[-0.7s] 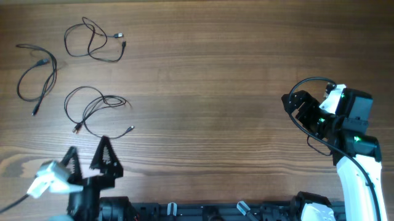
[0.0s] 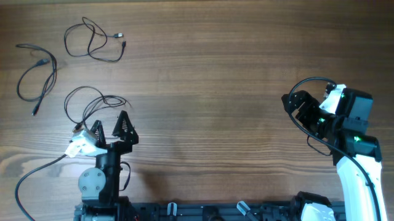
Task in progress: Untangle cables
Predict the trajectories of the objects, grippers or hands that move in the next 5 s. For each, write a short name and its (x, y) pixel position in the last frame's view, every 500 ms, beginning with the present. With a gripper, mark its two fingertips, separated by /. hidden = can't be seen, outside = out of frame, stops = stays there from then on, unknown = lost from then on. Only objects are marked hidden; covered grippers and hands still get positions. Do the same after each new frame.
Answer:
robot's left gripper: (99, 120)/(123, 111) (108, 117)/(138, 116) (110, 115)/(143, 119) stops
robot's right gripper: (284, 97)/(302, 114) (284, 97)/(302, 114) (284, 97)/(302, 114) (284, 97)/(302, 114) (284, 97)/(302, 114) (296, 96)/(318, 109) (282, 107)/(307, 105) (284, 111)/(314, 104) (281, 114)/(315, 104) (271, 119)/(304, 109) (271, 119)/(304, 109)

